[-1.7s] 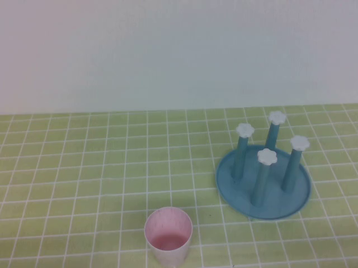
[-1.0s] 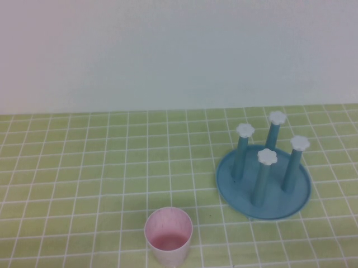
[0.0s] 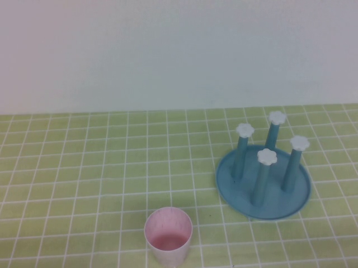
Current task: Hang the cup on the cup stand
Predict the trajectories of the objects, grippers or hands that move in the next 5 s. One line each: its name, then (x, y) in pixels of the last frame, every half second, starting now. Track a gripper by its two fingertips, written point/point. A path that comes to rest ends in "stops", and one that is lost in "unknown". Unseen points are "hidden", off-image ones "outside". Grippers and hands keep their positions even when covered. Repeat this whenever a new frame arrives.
robot's left gripper: outside outside outside outside outside (16, 188)/(16, 188) (54, 200)/(54, 200) (80, 184)/(80, 184) (119, 196)/(124, 198) (144, 200)/(160, 206) (157, 212)/(173, 218)
robot's right gripper: outside outside outside outside outside outside outside (356, 212)/(356, 212) (322, 234)/(322, 234) (322, 235)/(322, 235) (321, 232)/(321, 232)

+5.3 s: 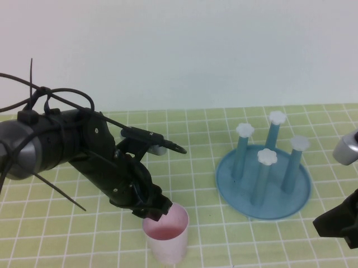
pink cup: (166, 233) (184, 228) (200, 210) (216, 192) (229, 178) (225, 176) (222, 177) (222, 179) (214, 188) (211, 169) (210, 167)
robot's left gripper: (159, 210)/(171, 215) (182, 213)/(183, 213) (213, 173)/(214, 173) (222, 163)/(222, 163) (225, 162)/(225, 162) (219, 157)/(219, 158) (181, 107)/(192, 114) (183, 161)/(188, 177) (206, 160)/(211, 176) (206, 161)/(211, 177) (205, 172)/(205, 173)
robot's right gripper: (321, 229)/(321, 229) (313, 228)/(313, 228) (272, 219)/(277, 192) (261, 210)/(269, 170) (245, 213)/(254, 180) (240, 209)/(248, 182) (239, 208)/(247, 181) (239, 210)/(246, 183) (234, 219)/(239, 190) (228, 201)/(231, 172) (228, 198)/(232, 170)

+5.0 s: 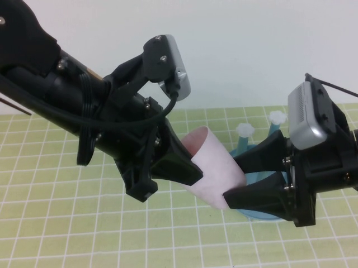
pink cup: (210, 167) (201, 151) (179, 111) (189, 95) (214, 96) (241, 99) (257, 100) (257, 104) (322, 60) (318, 64) (305, 70)
robot's left gripper: (205, 172)/(205, 173) (197, 161)/(197, 162) (183, 131)/(184, 132) (197, 101)/(197, 101) (250, 136)/(250, 137) (261, 129)/(262, 130) (269, 127)/(270, 128) (265, 120)/(278, 133) (229, 162)/(240, 173) (201, 199)/(201, 199) (135, 146)/(135, 146)
robot's right gripper: (228, 198)/(232, 170) (239, 201)/(249, 180) (257, 106)/(262, 147) (268, 96)/(265, 146) (270, 70)/(265, 122) (268, 70)/(264, 122) (265, 75)/(263, 121) (265, 79)/(266, 114) (337, 38)/(346, 56) (326, 52)/(339, 48) (324, 55)/(337, 48)

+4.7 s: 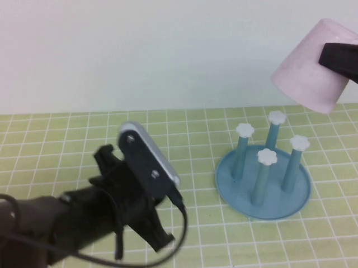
pink cup: (317, 65) (297, 73) (277, 82) (264, 102) (252, 123) (240, 139) (237, 144) stops
robot's left gripper: (176, 179)/(176, 179) (115, 138)/(115, 138) (56, 126)/(56, 126) (44, 140)/(45, 140) (53, 157)/(53, 158) (56, 165)/(56, 165) (64, 196)/(64, 196) (46, 234)/(47, 234) (39, 221)/(39, 221) (46, 224)/(46, 224) outside
robot's right gripper: (326, 53)/(339, 48) (311, 61)/(327, 49) (268, 83)/(293, 59) (243, 100)/(264, 82) (234, 134)/(252, 119) (231, 127)/(257, 107) (271, 43)/(277, 39) outside outside outside outside

